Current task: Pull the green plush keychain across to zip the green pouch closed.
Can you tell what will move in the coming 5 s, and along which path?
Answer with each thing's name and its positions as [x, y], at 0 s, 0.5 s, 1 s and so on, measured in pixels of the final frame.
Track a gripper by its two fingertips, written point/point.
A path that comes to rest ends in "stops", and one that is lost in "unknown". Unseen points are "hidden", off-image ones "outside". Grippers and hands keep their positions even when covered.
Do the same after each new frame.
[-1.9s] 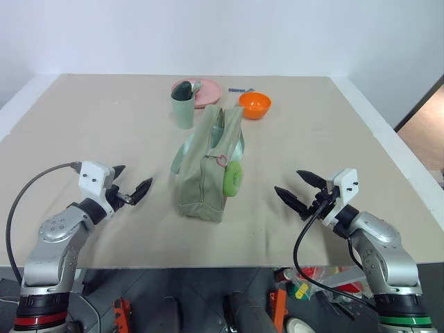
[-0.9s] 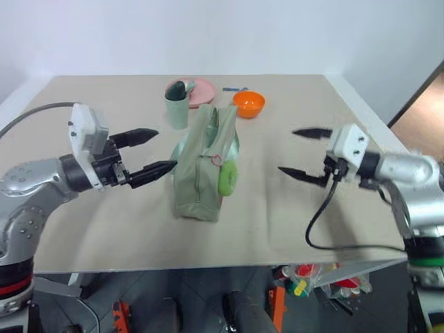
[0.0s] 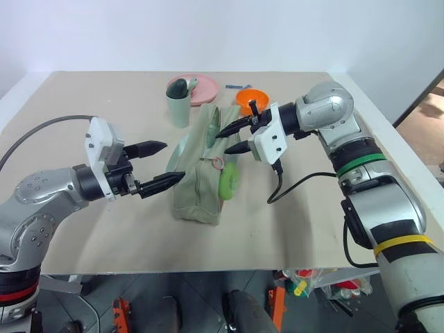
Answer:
green pouch with clear window: [207, 164] [207, 157] [214, 146] [220, 146] [222, 146] [222, 146] [221, 146] [216, 140] [222, 143] [223, 148] [223, 151]
green plush ring keychain: [228, 180] [226, 166] [219, 159] [214, 162] [208, 163] [206, 162] [205, 162] [186, 145] [180, 151] [184, 151] [186, 150]
left gripper: [167, 145]/[186, 173] [169, 141]/[188, 169] [167, 139]/[186, 166] [170, 142]/[188, 169] [174, 142]/[192, 169] [176, 139]/[194, 167] [177, 137]/[195, 166] [174, 137]/[193, 166] [166, 139]/[185, 166] [164, 143]/[183, 169] [166, 148]/[187, 167]
right gripper: [215, 137]/[224, 152] [221, 130]/[226, 135] [231, 123]/[234, 127] [225, 104]/[228, 139] [255, 95]/[250, 132] [273, 101]/[264, 127] [268, 110]/[260, 124] [268, 114]/[261, 122] [269, 126]/[264, 133] [271, 135]/[265, 142] [271, 139]/[266, 145]

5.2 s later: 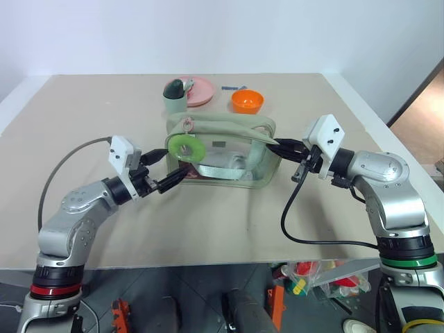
green pouch with clear window: [223, 151] [223, 151] [223, 151] [223, 152] [224, 153] [224, 153] [224, 153] [224, 153] [225, 153] [227, 155] [229, 159]
green plush ring keychain: [187, 149] [190, 150] [196, 149] [203, 119] [233, 120] hidden hidden hidden hidden hidden hidden
left gripper: [169, 151]/[191, 166] [173, 152]/[197, 166] [183, 154]/[187, 156] [188, 123]/[191, 125] [223, 120]/[226, 123] [220, 120]/[231, 138] [178, 108]/[202, 133] [159, 117]/[179, 133] [171, 142]/[178, 147] [173, 145]/[178, 148] [176, 151]/[179, 153]
right gripper: [271, 139]/[266, 146] [271, 139]/[266, 146] [271, 142]/[266, 147] [271, 142]/[266, 147] [272, 142]/[267, 147] [273, 142]/[268, 148] [272, 142]/[267, 147] [272, 141]/[267, 147] [274, 136]/[268, 145] [282, 112]/[269, 135] [274, 71]/[262, 102]

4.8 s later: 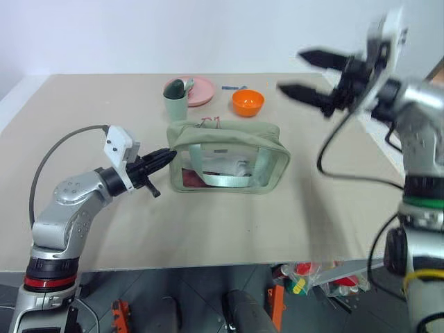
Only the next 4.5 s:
green pouch with clear window: [226, 157] [233, 164] [233, 164] [232, 163] [232, 157] [232, 146] [230, 124] [233, 138] [232, 141] [231, 144]
green plush ring keychain: hidden hidden hidden hidden hidden [249, 104] [282, 78] hidden hidden [282, 164]
left gripper: [174, 149]/[178, 152] [178, 153]/[182, 156] [178, 152]/[182, 154] [178, 151]/[181, 153] [176, 144]/[180, 146] [175, 133]/[179, 136] [176, 122]/[179, 124] [180, 128]/[183, 130] [177, 134]/[187, 141] [166, 134]/[187, 150]
right gripper: [297, 54]/[277, 86] [227, 104]/[233, 133] [212, 127]/[223, 141] [211, 128]/[212, 134] [220, 113]/[219, 118] [252, 85]/[251, 91] [296, 84]/[294, 88] [292, 143]/[289, 146] [286, 152]/[280, 159] [306, 134]/[287, 151]

